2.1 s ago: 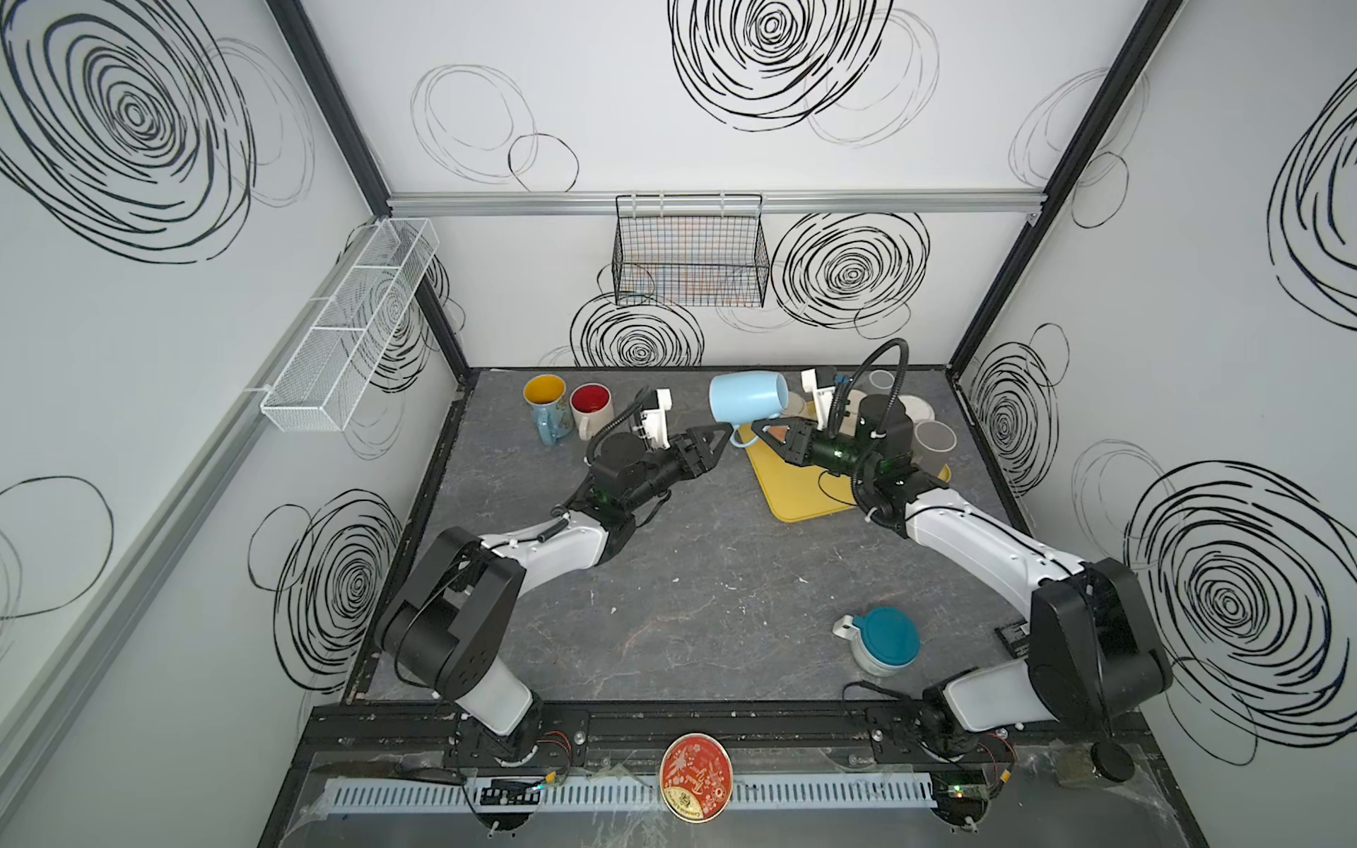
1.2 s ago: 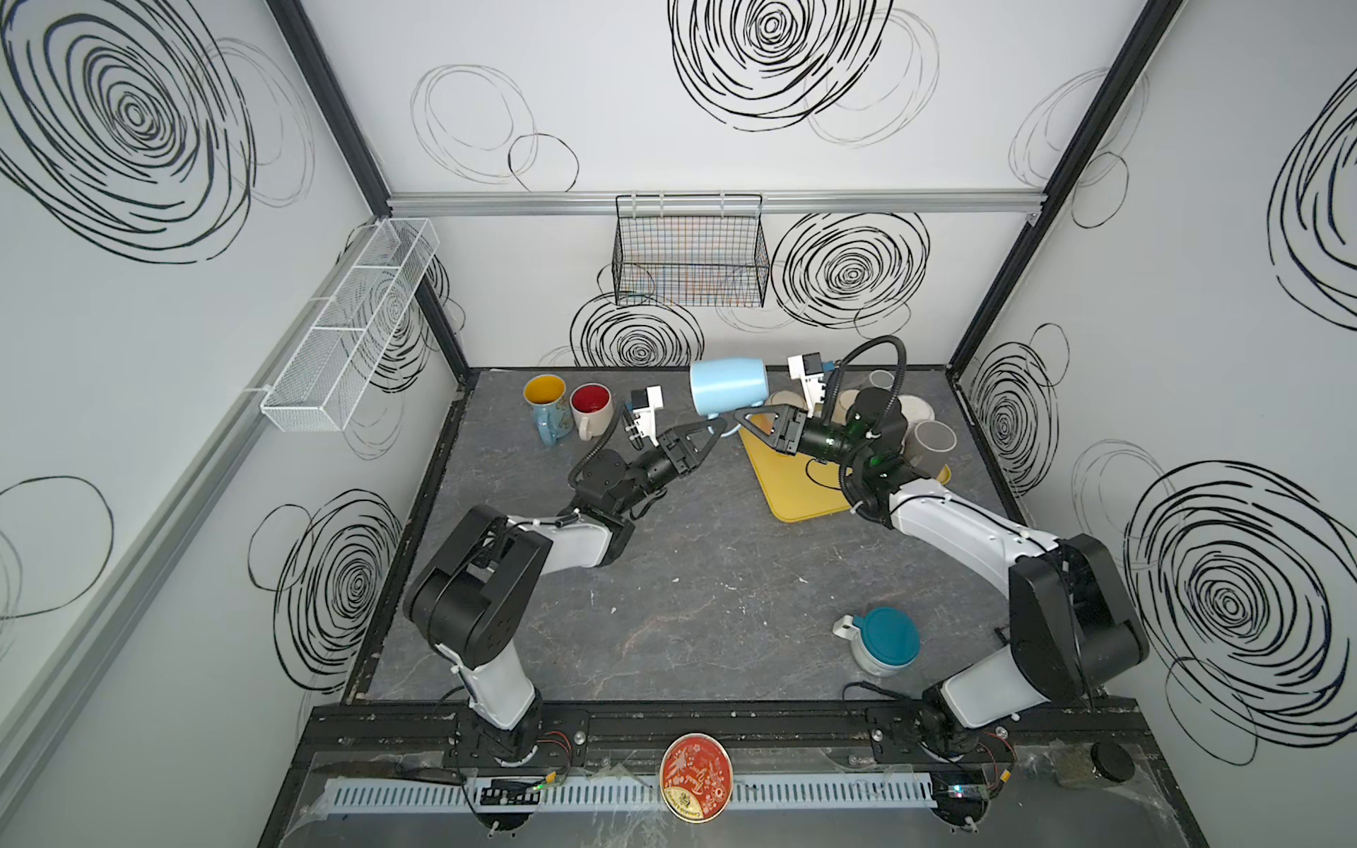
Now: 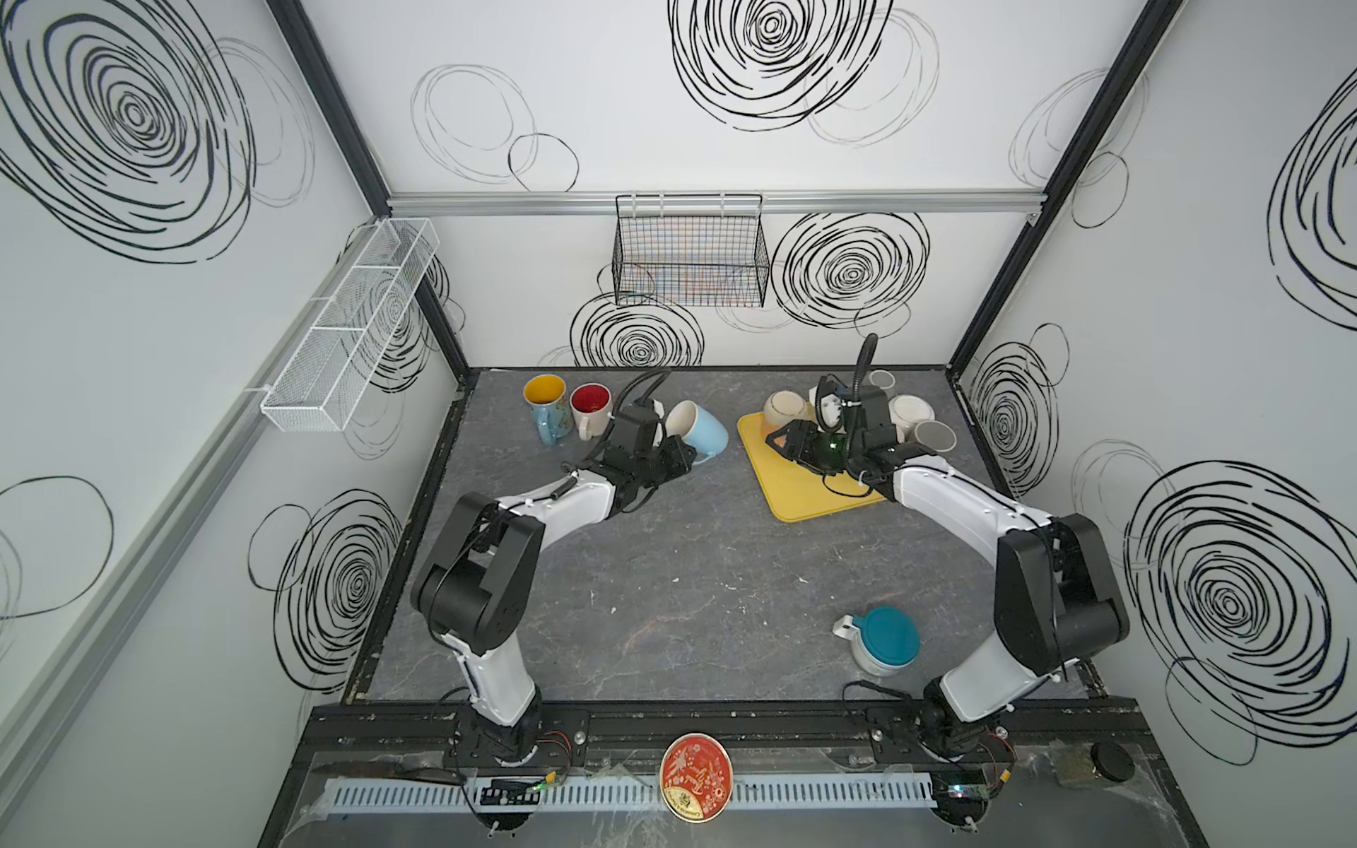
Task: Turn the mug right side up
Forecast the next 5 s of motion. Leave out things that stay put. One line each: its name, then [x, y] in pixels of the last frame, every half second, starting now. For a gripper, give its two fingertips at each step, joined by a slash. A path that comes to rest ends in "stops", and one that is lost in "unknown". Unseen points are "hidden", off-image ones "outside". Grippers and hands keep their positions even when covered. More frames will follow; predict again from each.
light blue mug: [698, 432] [659, 403] [642, 396] hidden hidden hidden [630, 399] stops
robot's left gripper: [690, 455]/[695, 453] [648, 422]/[655, 422] [635, 423]/[641, 424] [628, 417]/[634, 417] [622, 416]/[629, 417] [614, 408]/[631, 409] [618, 413]/[638, 412] [702, 471]/[723, 472] [718, 492]/[738, 493] stops

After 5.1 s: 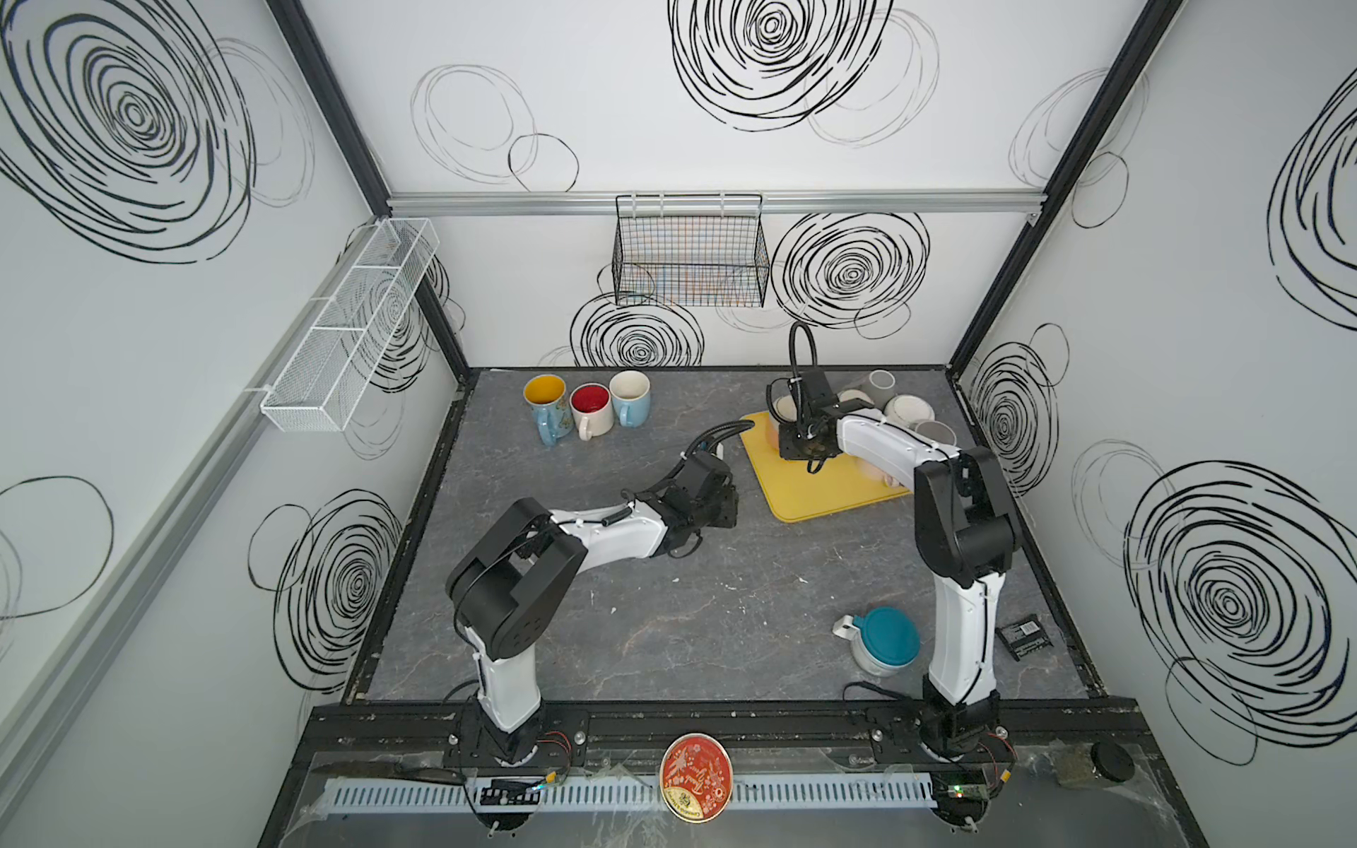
orange and cream mug: [793, 424] [806, 471] [806, 471] [807, 464] [800, 449] [792, 434] [782, 422] [767, 416] [752, 410] [739, 408] [736, 403]
robot's left gripper: [716, 497]/[738, 499] [720, 498]/[742, 499] [749, 501]/[772, 503] [750, 506]/[772, 508] [740, 499]/[763, 501] [713, 482]/[738, 481] [715, 470]/[729, 463] [734, 457]/[739, 450] [739, 452]/[741, 446] [741, 448]/[742, 442] [734, 437]/[735, 435]
robot's right gripper: [791, 444]/[798, 444] [812, 494]/[827, 493] [809, 492]/[827, 491] [815, 492]/[823, 492] [806, 481]/[813, 481] [790, 466]/[796, 468] [776, 444]/[780, 445] [761, 436]/[764, 437] [748, 442]/[750, 443] [736, 440]/[739, 441] [735, 435]/[737, 435]

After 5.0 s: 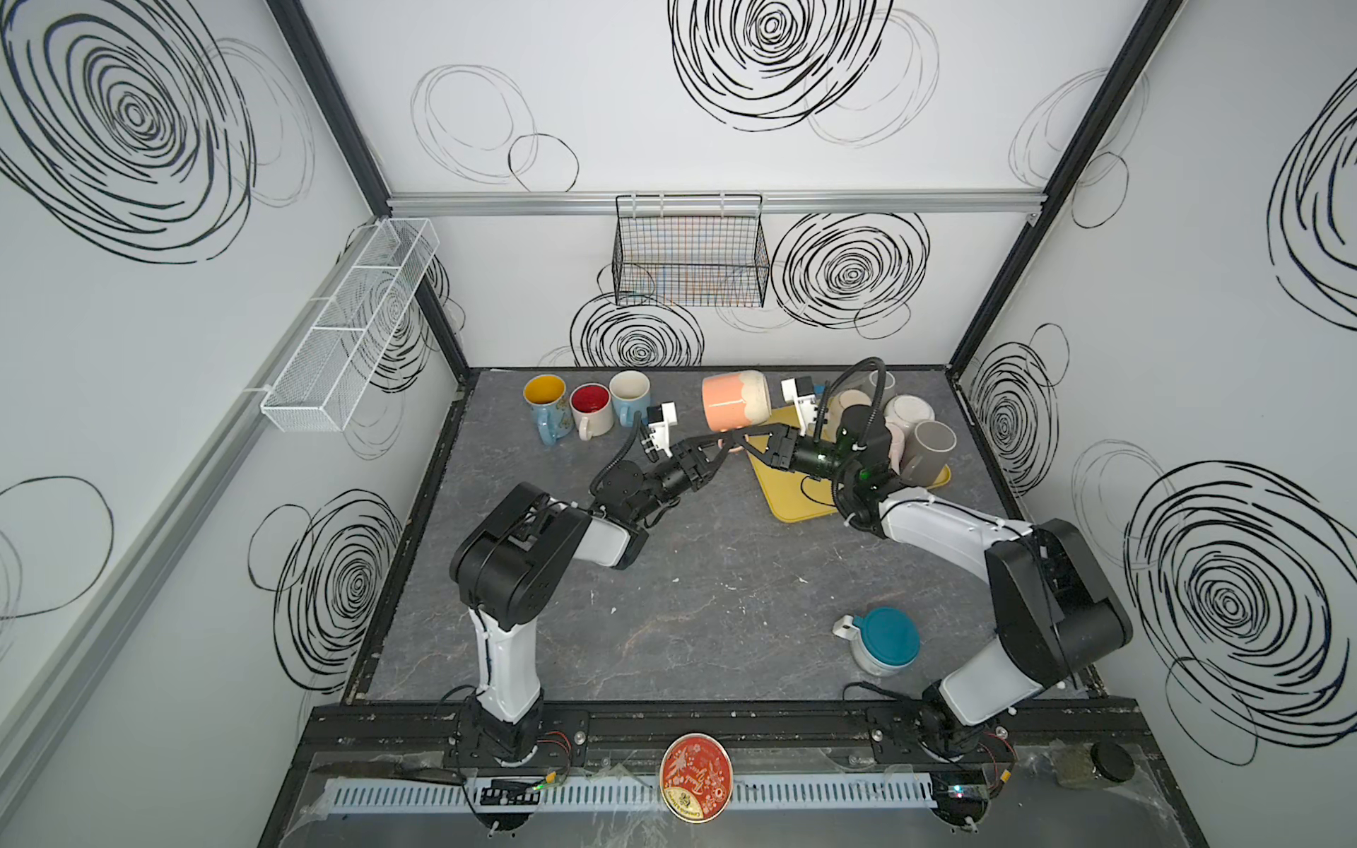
orange and cream mug: [736, 403] [730, 401] [723, 409] [709, 438] [697, 452] [695, 413] [685, 405] hidden hidden hidden [672, 396]
robot's left gripper: [734, 437]/[734, 435] [724, 432]/[725, 430] [714, 436]/[715, 433] [702, 468]/[707, 465] [690, 484]/[697, 481] [685, 437]/[694, 437] [679, 424]/[688, 425] [672, 413]/[680, 414] [663, 407]/[677, 409] [658, 396]/[680, 398] [689, 437]/[713, 441]
robot's right gripper: [735, 434]/[737, 435] [737, 430]/[744, 429] [746, 430]/[757, 429] [751, 433]/[762, 432] [757, 447]/[774, 450] [763, 454]/[781, 458] [767, 456]/[785, 460] [769, 457]/[788, 461] [775, 459]/[794, 463] [820, 456]/[843, 463] [873, 433]/[900, 444]

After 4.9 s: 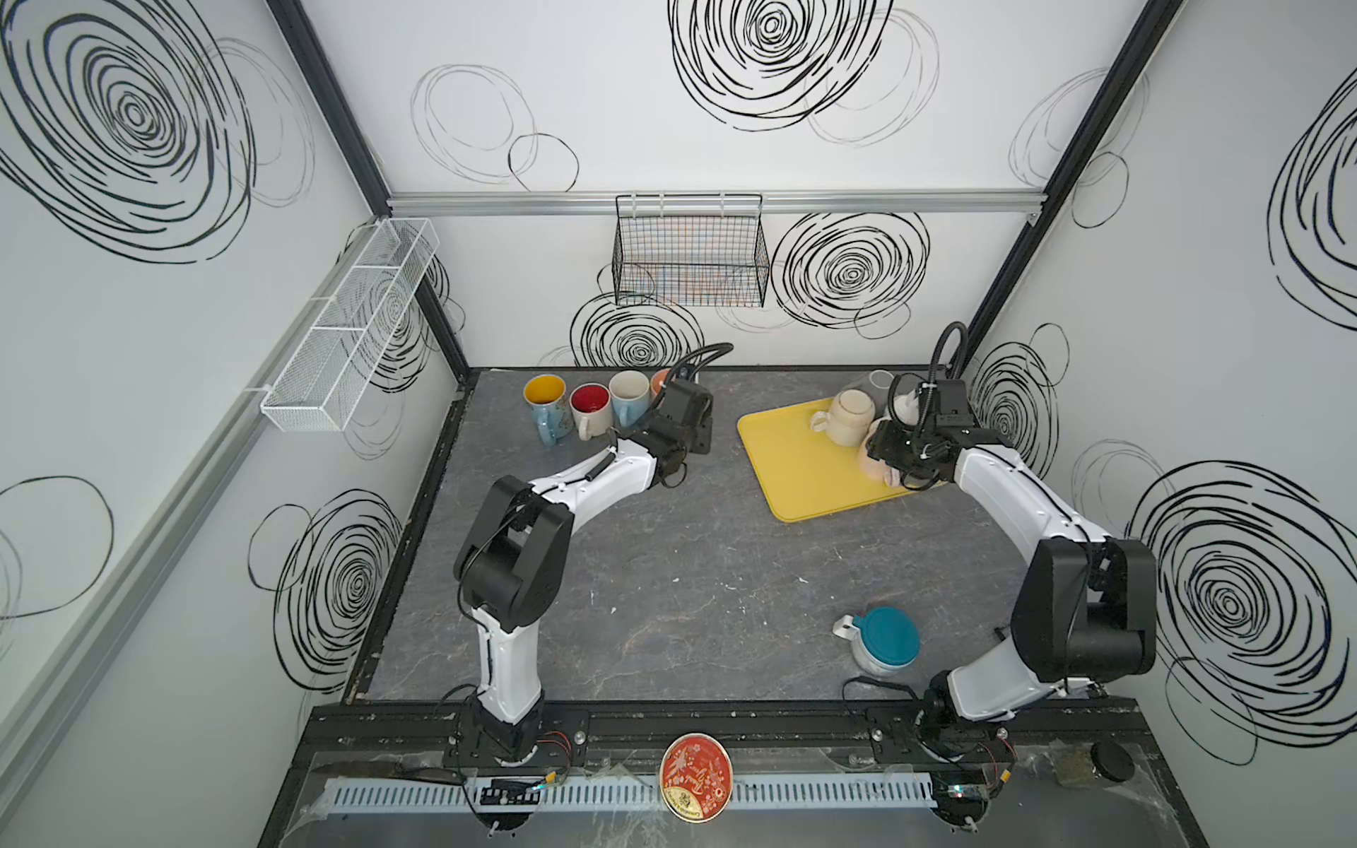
pale pink mug: [882, 449] [882, 449] [881, 450] [874, 456] [816, 471] [808, 485] [810, 485] [811, 485] [808, 483] [799, 477] [795, 475]
robot's left gripper: [679, 419]/[703, 422] [713, 478]/[737, 481] [747, 491]/[772, 495] [745, 490]/[770, 493] [741, 496]/[765, 499] [742, 499]/[766, 501] [745, 500]/[769, 501] [745, 502]/[769, 503] [742, 508]/[766, 509] [735, 505]/[759, 506] [731, 508]/[754, 508]
robot's right gripper: [867, 442]/[893, 453] [880, 419]/[908, 428] [872, 416]/[902, 423] [868, 423]/[895, 428] [807, 433]/[833, 438] [799, 450]/[826, 455] [801, 460]/[829, 463] [827, 470]/[855, 476] [799, 501]/[822, 504] [789, 482]/[810, 482] [801, 484]/[807, 483]

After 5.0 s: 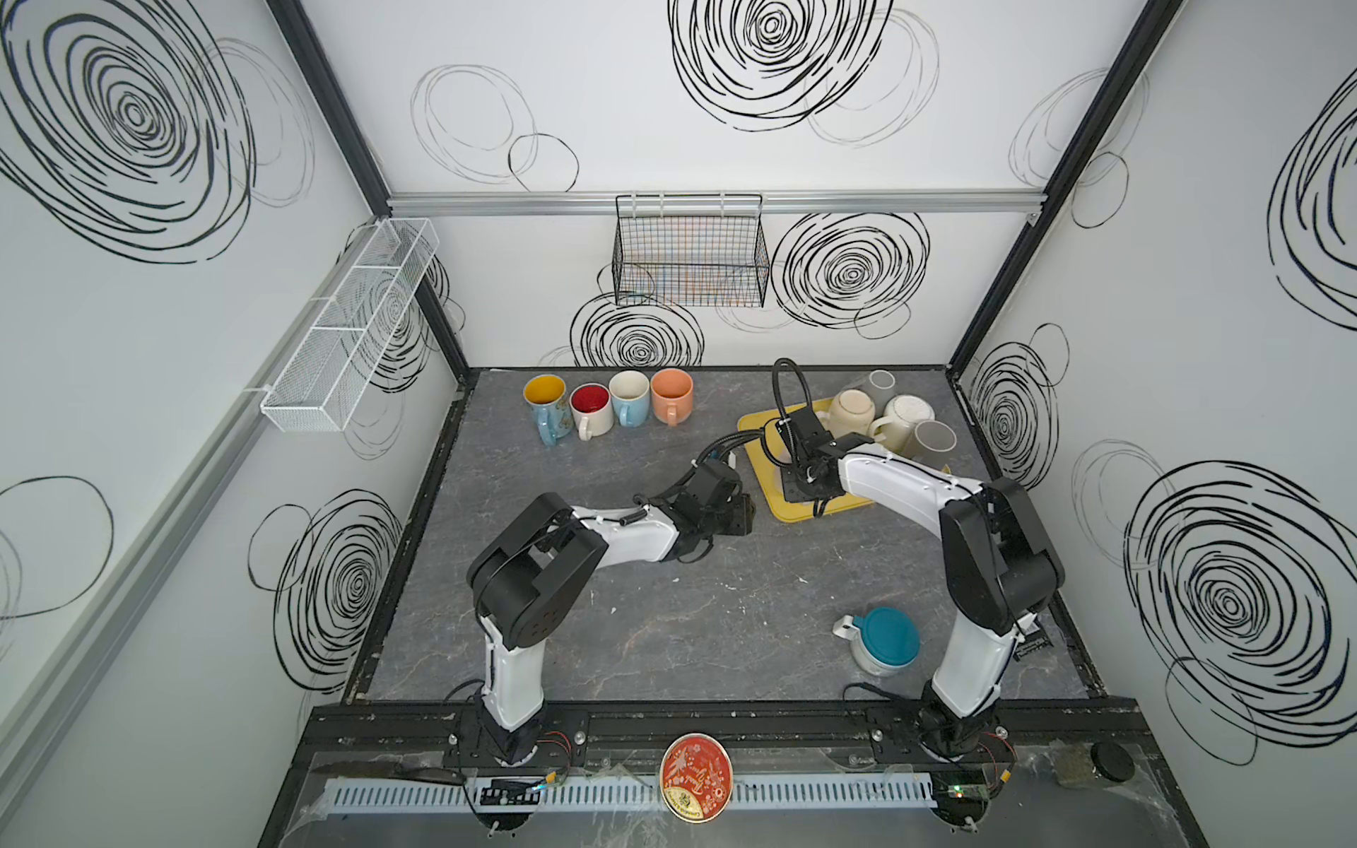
pale pink mug: [795, 475] [776, 464] [763, 437] [736, 419] [714, 412] [698, 408] [695, 405] [667, 424] [637, 460] [597, 467] [554, 465]
robot's left gripper: [731, 508]/[754, 508] [711, 504]/[735, 503] [639, 475]/[664, 470] [643, 466]/[661, 459] [686, 456]/[695, 450] [699, 448]/[703, 443] [696, 439]/[697, 437] [668, 452]/[670, 449] [641, 496]/[646, 493] [575, 489]/[582, 487] [533, 495]/[541, 495]
robot's right gripper: [801, 484]/[807, 483] [787, 476]/[792, 475] [769, 456]/[773, 457] [739, 440]/[742, 441] [717, 435]/[719, 436] [700, 434]/[701, 434] [699, 431]/[701, 431] [708, 428]/[716, 430] [758, 430]/[771, 435] [766, 441]/[779, 446] [766, 450]/[779, 454]

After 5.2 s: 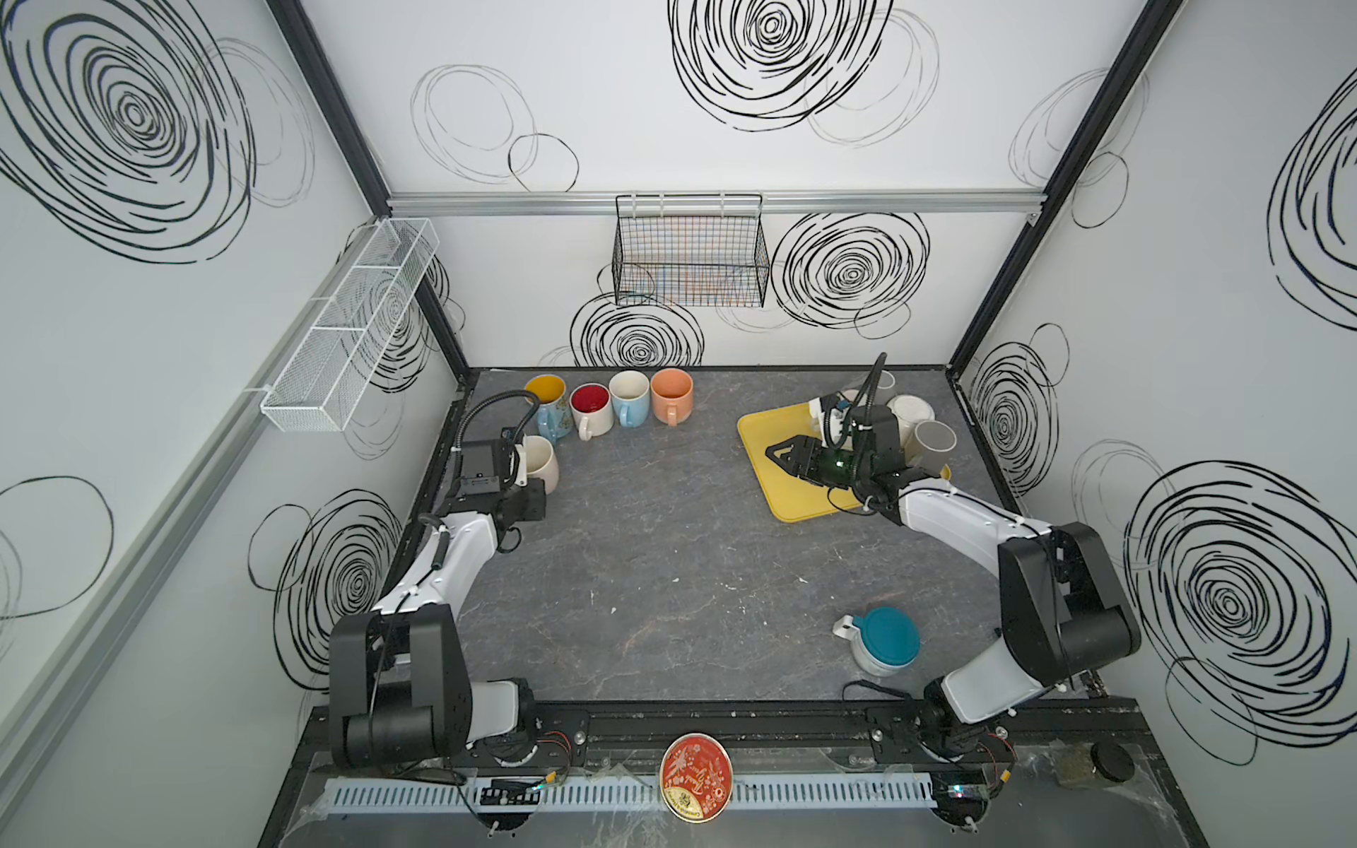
gray mug: [927, 452] [927, 452] [927, 452] [927, 452] [927, 452] [927, 452] [920, 455] [867, 461] [819, 459] [809, 459] [808, 460]
robot's left gripper: [525, 494]/[534, 493] [530, 492]/[537, 492] [517, 478]/[535, 478] [511, 461]/[540, 463] [577, 441]/[606, 449] [722, 476]/[746, 488] [735, 474]/[759, 485] [739, 473]/[763, 484] [734, 487]/[758, 497] stops
robot's right gripper: [767, 451]/[780, 456] [740, 456]/[758, 457] [739, 455]/[758, 455] [797, 433]/[822, 434] [928, 413]/[961, 428] [932, 411]/[968, 431] [924, 414]/[954, 430] [867, 423]/[896, 437] [800, 410]/[829, 421] [799, 412]/[833, 418] [794, 458]/[828, 465]

